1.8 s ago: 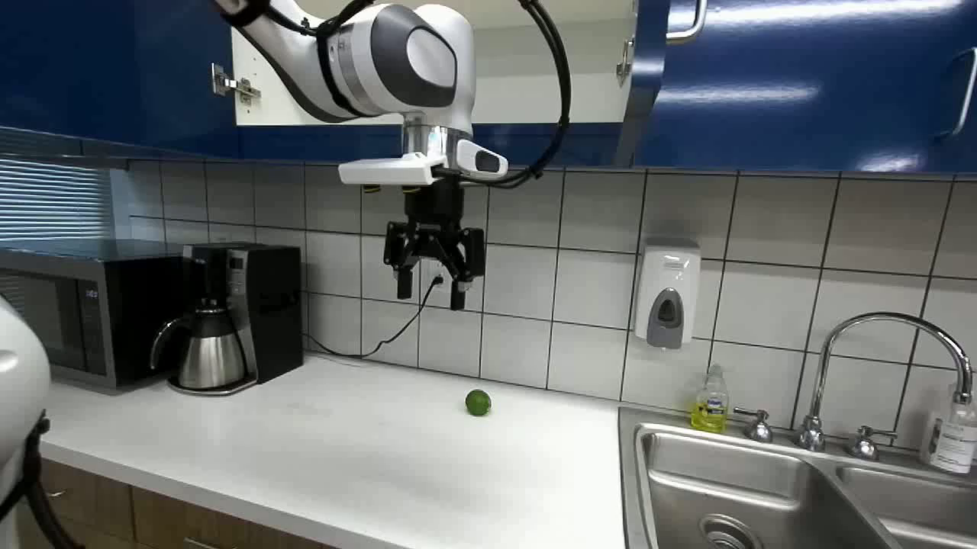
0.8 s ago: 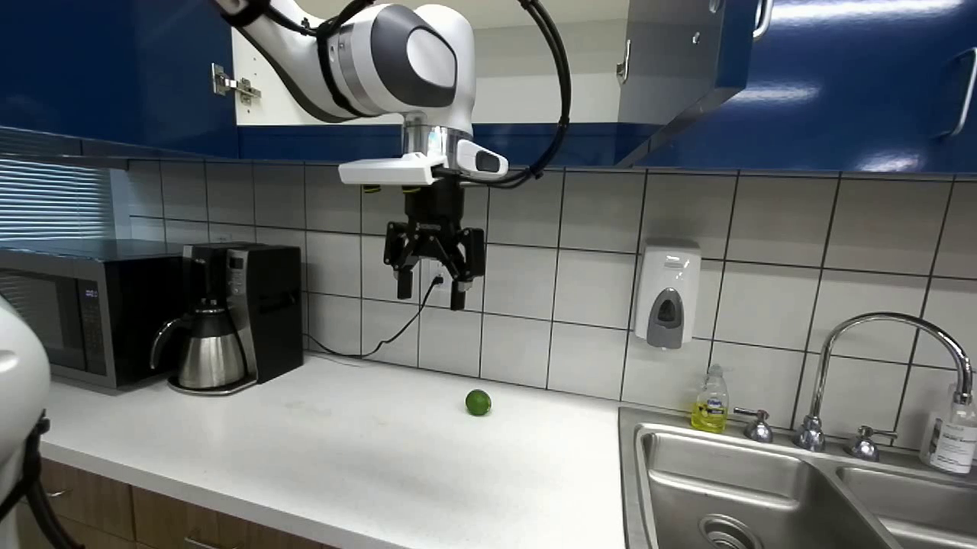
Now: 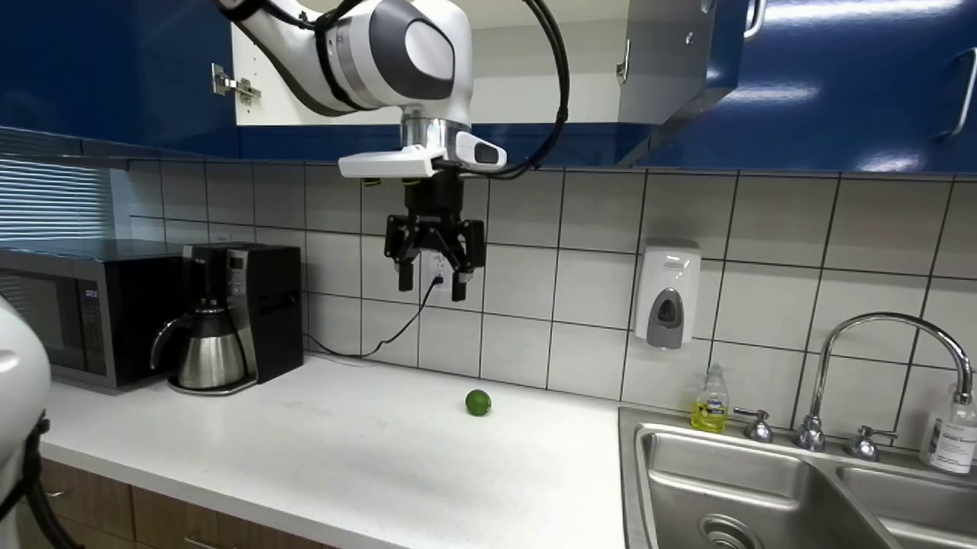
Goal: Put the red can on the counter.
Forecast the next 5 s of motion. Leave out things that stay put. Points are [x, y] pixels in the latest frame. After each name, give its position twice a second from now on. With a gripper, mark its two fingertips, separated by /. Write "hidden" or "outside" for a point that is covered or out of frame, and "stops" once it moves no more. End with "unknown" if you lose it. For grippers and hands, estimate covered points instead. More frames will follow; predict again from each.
gripper: [459, 300]/[408, 292] [469, 255]/[418, 250] [464, 198]/[414, 197] [446, 140]/[398, 137] [441, 99]/[394, 97] [442, 89]/[399, 87] [448, 87]/[408, 85] [450, 95]/[413, 92] [451, 98]/[415, 95] stops

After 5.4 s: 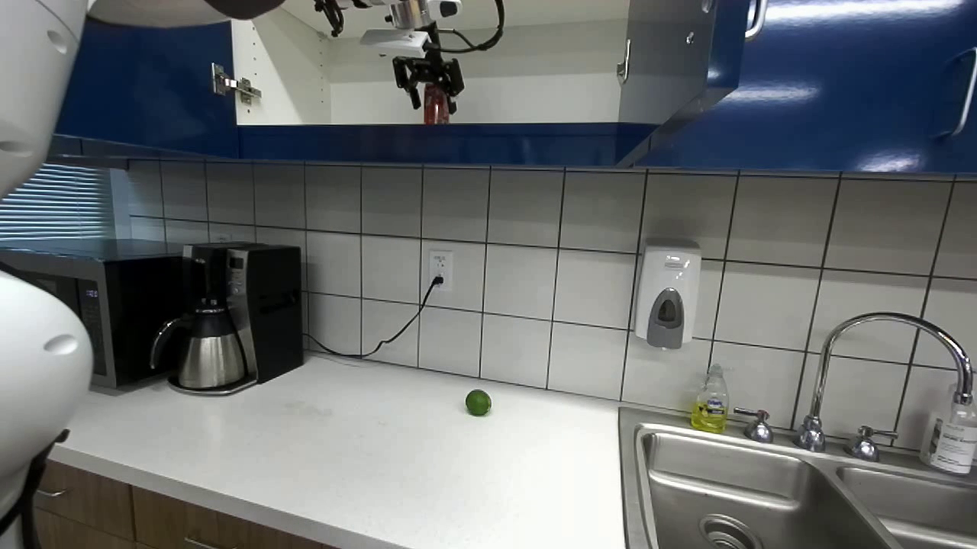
red soda can: [437, 107] [436, 107] [435, 107] [436, 100] [437, 90] [434, 80] [428, 84] [422, 96] [414, 125] [418, 181] [428, 255]
gripper: [452, 112]/[419, 109] [450, 119]/[423, 116] [449, 120]/[427, 118] [451, 111]/[428, 109] [451, 98]/[428, 97] [449, 89]/[425, 88] [446, 89]/[421, 88] [438, 102]/[411, 101] [433, 134]/[404, 132] [437, 192]/[407, 189] [446, 267]/[417, 261]

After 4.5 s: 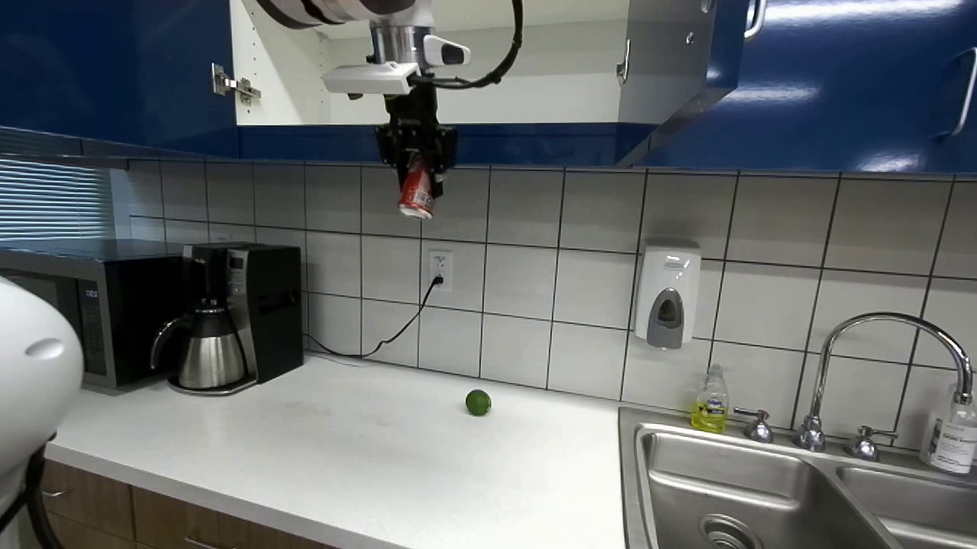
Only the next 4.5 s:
red soda can: [418, 185] [428, 260] [438, 335] [434, 379] [428, 397] [426, 414] [432, 425] [437, 426] stops
gripper: [438, 196]/[408, 193] [446, 273]/[418, 267] [453, 344]/[426, 336] [449, 389]/[423, 380] [435, 409]/[409, 401] [439, 422]/[414, 413] [444, 435]/[420, 425] [450, 431]/[425, 423] [459, 431]/[423, 419] [470, 422]/[432, 410]

